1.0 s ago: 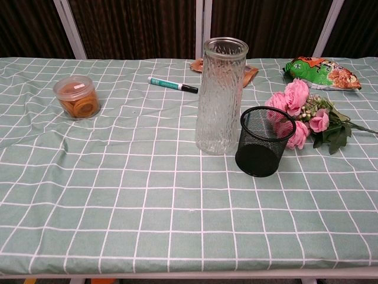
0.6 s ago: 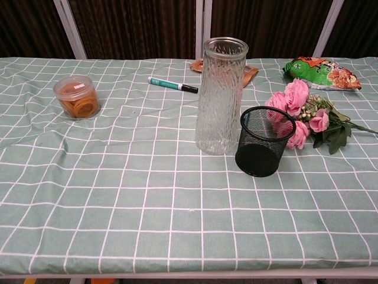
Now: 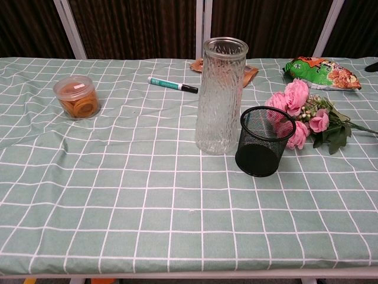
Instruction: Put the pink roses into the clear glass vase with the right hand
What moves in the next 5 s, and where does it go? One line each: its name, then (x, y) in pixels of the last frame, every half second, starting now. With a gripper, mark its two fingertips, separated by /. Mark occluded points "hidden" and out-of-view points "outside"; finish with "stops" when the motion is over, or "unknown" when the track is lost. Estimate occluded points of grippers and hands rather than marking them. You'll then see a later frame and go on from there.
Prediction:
pink rose bouquet: (314, 117) (314, 117) (314, 117) (315, 112) (329, 77) (359, 5) hidden (233, 12) (234, 12) (227, 21) (248, 27)
right robot gripper: (365, 69)/(377, 123) (300, 74)/(324, 131) (283, 87)/(305, 140) (290, 81)/(305, 125) (295, 72)/(307, 114) outside outside outside outside outside (316, 0)/(322, 25)

